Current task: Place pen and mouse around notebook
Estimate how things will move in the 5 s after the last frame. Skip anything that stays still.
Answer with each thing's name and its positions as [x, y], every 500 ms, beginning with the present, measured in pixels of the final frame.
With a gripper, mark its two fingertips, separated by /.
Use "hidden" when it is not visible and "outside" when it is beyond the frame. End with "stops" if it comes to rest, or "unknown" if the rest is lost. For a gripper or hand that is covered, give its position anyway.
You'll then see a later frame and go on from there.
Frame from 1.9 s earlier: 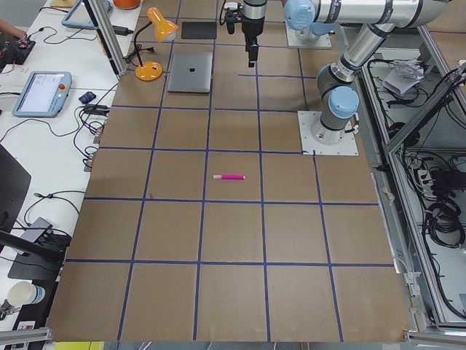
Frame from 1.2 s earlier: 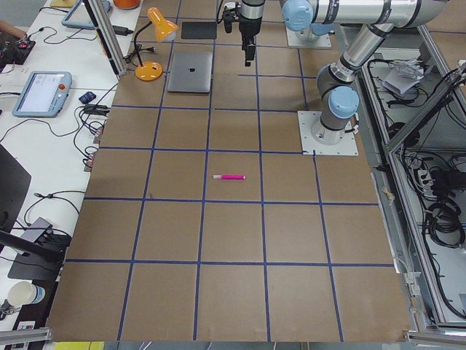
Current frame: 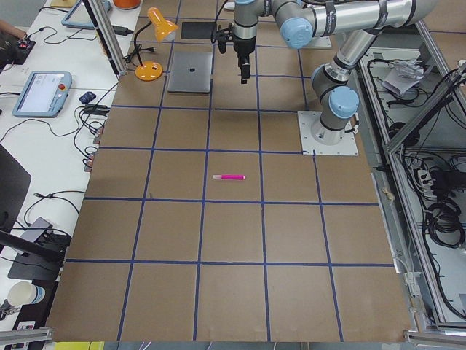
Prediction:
pink pen: [229, 177] [229, 177] [229, 177] [229, 177] [229, 177] [229, 177] [229, 177] [229, 178] [229, 178] [227, 170] [224, 160]
white computer mouse: [232, 7] [232, 7] [232, 7] [232, 7] [232, 7] [232, 7] [232, 7] [232, 7] [232, 6] [227, 4] [221, 2]
robot's left gripper: [244, 81]/[241, 66] [241, 106]/[235, 90] [238, 135]/[234, 117] [241, 154]/[238, 136] [237, 169]/[235, 151] [234, 182]/[232, 164] [231, 188]/[229, 170] [230, 186]/[229, 174] [229, 181]/[229, 178] [228, 179]/[228, 176] [223, 161]/[222, 158]
robot's right gripper: outside outside outside outside [229, 1]/outside [232, 6]/outside [233, 9]/[234, 1] [234, 11]/[234, 3] [234, 11]/[234, 6] [232, 9]/[232, 4] [221, 9]/[220, 3]

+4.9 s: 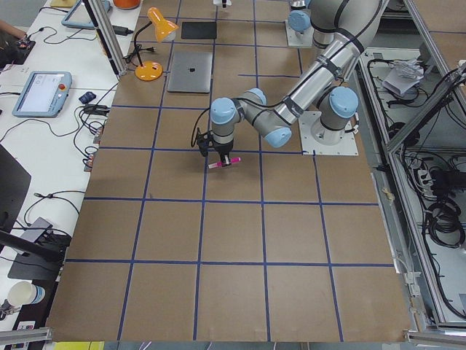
pink pen: [224, 163] [221, 139] [217, 115] [216, 98] [218, 86] [220, 74] [221, 72] [224, 71] stops
white computer mouse: [222, 1] [213, 10] [204, 19] [200, 24] stops
robot's left gripper: [224, 163]/[223, 160] [219, 146]/[218, 143] [216, 120]/[214, 117] [218, 99]/[215, 97] [223, 85]/[220, 84] [223, 77]/[220, 76] [222, 73]/[219, 72] [227, 73]/[223, 72] [228, 74]/[225, 74] [232, 73]/[222, 72] [229, 71]/[215, 64]
robot's right gripper: [222, 8]/[222, 3] [210, 17]/[209, 11] [203, 27]/[203, 21] [202, 29]/[203, 24] [203, 31]/[204, 25] [202, 27]/[203, 20] [205, 11]/[206, 4] outside outside outside outside

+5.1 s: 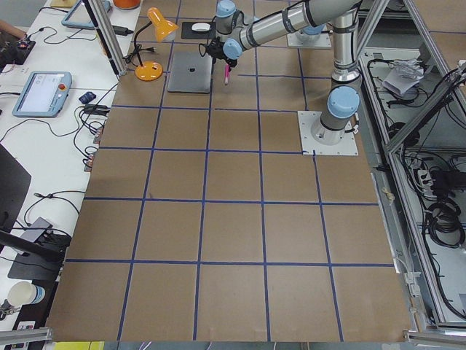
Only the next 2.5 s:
robot's left gripper: [228, 72]/[214, 64] [221, 77]/[213, 66] [219, 86]/[215, 73] [222, 91]/[220, 77] [232, 77]/[230, 63] [235, 73]/[233, 58]

